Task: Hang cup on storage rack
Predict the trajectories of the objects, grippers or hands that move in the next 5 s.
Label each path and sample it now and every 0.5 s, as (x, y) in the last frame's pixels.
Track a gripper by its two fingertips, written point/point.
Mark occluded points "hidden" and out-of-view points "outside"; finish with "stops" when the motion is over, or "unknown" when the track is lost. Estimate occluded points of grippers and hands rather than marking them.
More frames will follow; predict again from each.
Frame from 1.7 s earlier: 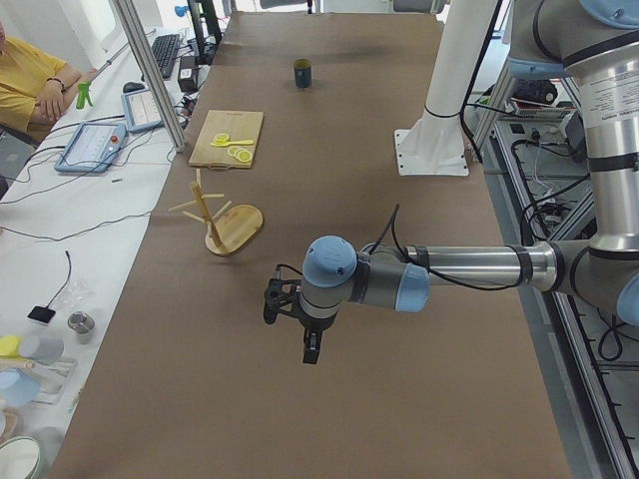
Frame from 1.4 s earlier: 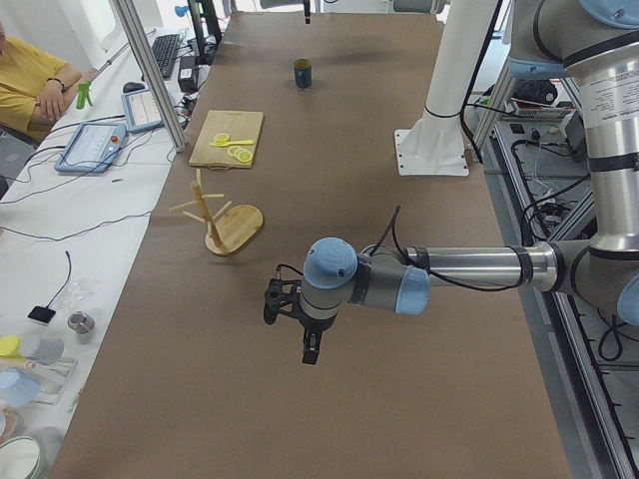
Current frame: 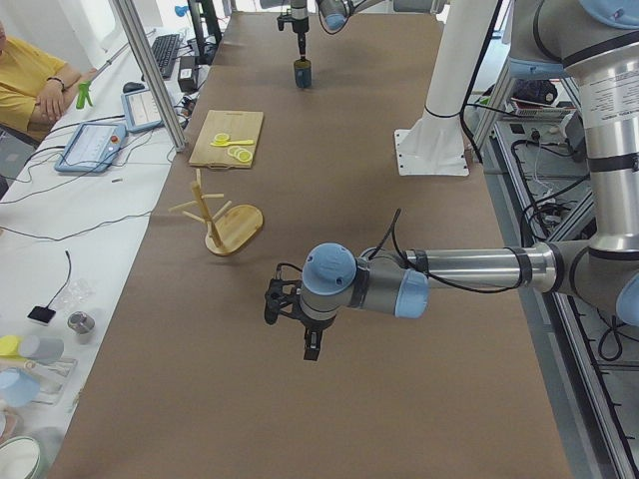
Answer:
dark blue cup with yellow interior: (303, 73) (300, 74) (299, 75) (302, 90) (306, 102) hidden hidden (318, 143) stops
left gripper: (310, 359)/(310, 354) (308, 356)/(308, 351) (305, 352)/(305, 347) (289, 308)/(291, 303) (284, 255)/(287, 250) (292, 215)/(295, 210) (300, 174)/(303, 169) (309, 167)/(315, 162) (312, 163)/(318, 158) (313, 157)/(319, 153) (313, 151)/(320, 149)
right gripper: (303, 62)/(303, 57) (300, 64)/(300, 59) (297, 66)/(298, 62) (299, 81)/(301, 78) (303, 97)/(307, 95) (308, 109)/(312, 107) (312, 122)/(317, 120) (314, 130)/(320, 128) (308, 121)/(316, 121) (300, 106)/(311, 108) (292, 91)/(306, 96)

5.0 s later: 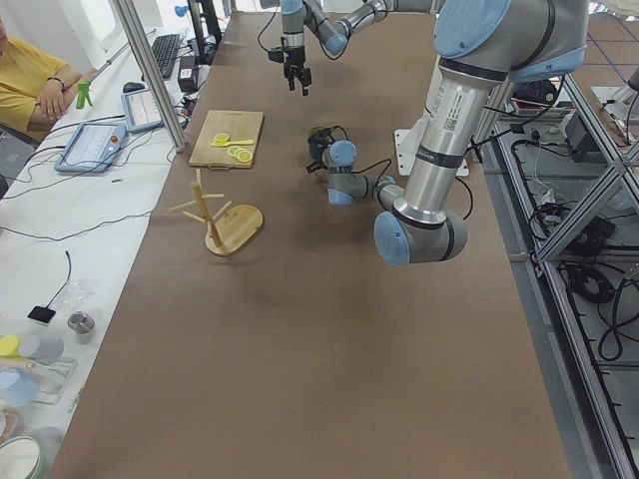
dark blue cup with yellow interior: (318, 143) (316, 142) (312, 140) (305, 136) (299, 132) (277, 133) (243, 137) (226, 146) (214, 152) (207, 152) (202, 152)
left gripper: (313, 151)/(321, 149) (313, 149)/(320, 147) (311, 146)/(316, 144) (306, 142)/(311, 140) (301, 138)/(305, 136) (282, 136)/(286, 134) (253, 136)/(256, 133) (239, 140)/(241, 137) (228, 142)/(230, 139) (219, 140)/(221, 137) (214, 139)/(216, 136)
right gripper: (292, 91)/(306, 96) (290, 83)/(303, 87) (290, 74)/(302, 78) (290, 65)/(301, 70) (290, 56)/(300, 61) (293, 43)/(300, 47) (298, 25)/(300, 29) (302, 19)/(304, 22) (305, 16)/(306, 19) stops

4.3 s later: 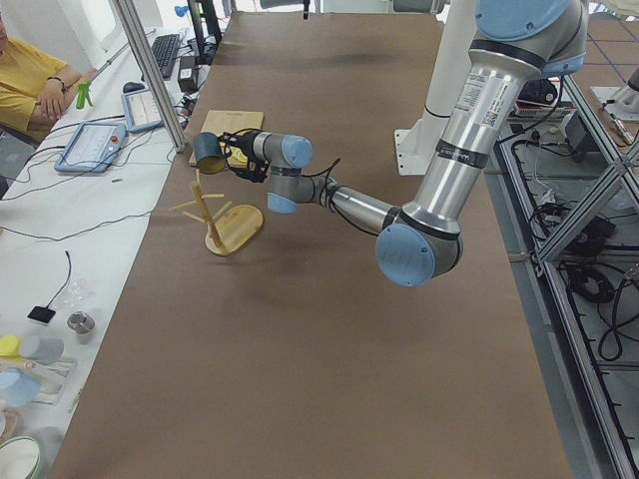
dark blue cup with yellow interior: (209, 153) (204, 152) (200, 155) (198, 165) (197, 176) (197, 181) stops
left gripper: (221, 141)/(223, 138) (216, 140)/(218, 137) (213, 142)/(215, 139) (212, 152)/(214, 148) (212, 162)/(214, 157) (217, 175)/(219, 169) (227, 199)/(230, 192) (240, 235)/(242, 226) (246, 281)/(247, 273) (244, 337)/(247, 332) (267, 349)/(269, 344)

